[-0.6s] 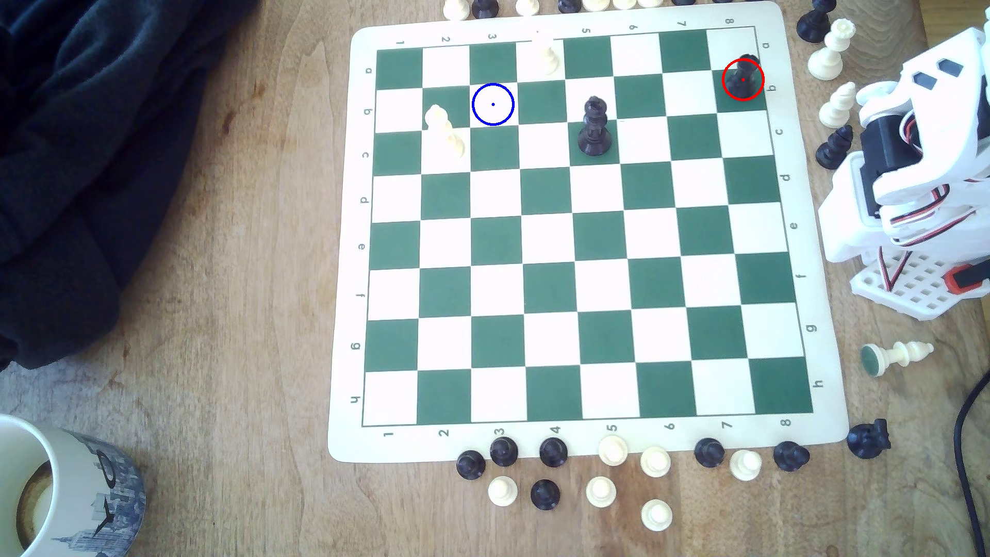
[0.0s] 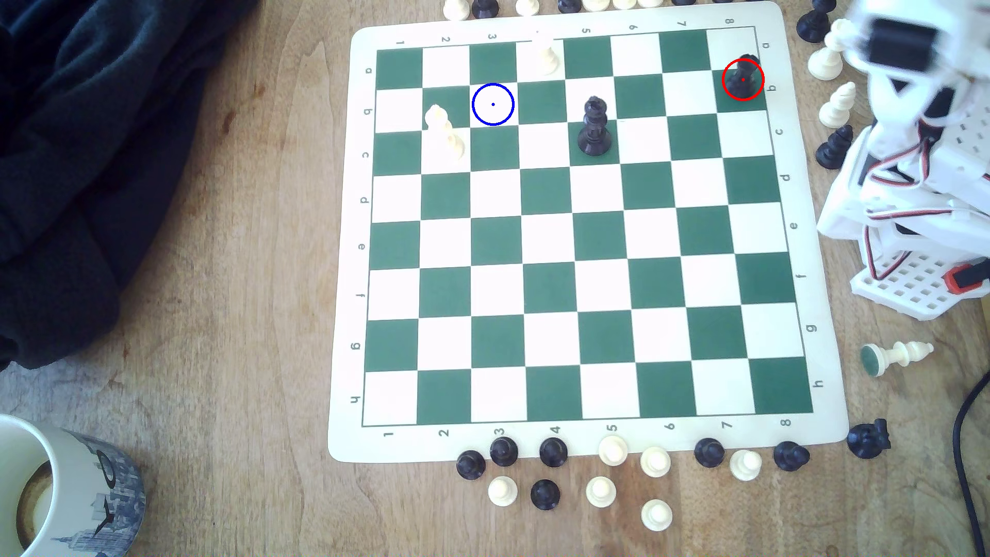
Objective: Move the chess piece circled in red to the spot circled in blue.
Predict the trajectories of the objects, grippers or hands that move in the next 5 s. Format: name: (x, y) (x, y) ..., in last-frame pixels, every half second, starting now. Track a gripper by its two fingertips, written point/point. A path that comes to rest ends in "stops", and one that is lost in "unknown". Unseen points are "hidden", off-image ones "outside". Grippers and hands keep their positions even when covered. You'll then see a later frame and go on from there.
black chess piece: (744, 77) (744, 77) (744, 77) (744, 77) (744, 77) (744, 77) (744, 77) (744, 77) (744, 76) (684, 69) (610, 60)
gripper: outside outside (760, 18)/(769, 12) (774, 56)/(797, 41) (751, 56)/(778, 39) (742, 77)/(764, 63) (732, 72)/(755, 58) (727, 74)/(745, 62) (729, 74)/(741, 66) (746, 86)/(753, 81) (644, 39)/(649, 32)

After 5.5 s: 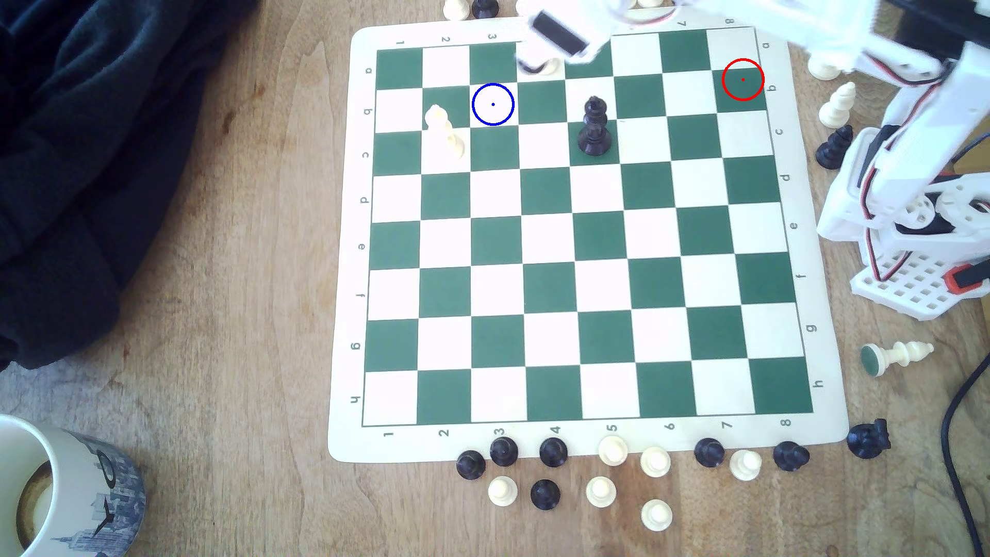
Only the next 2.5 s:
black chess piece: (535, 51) (472, 74) hidden hidden hidden hidden
gripper: (526, 71)/(529, 63) (464, 94)/(467, 86) (445, 102)/(448, 94) (444, 110)/(446, 102) stops

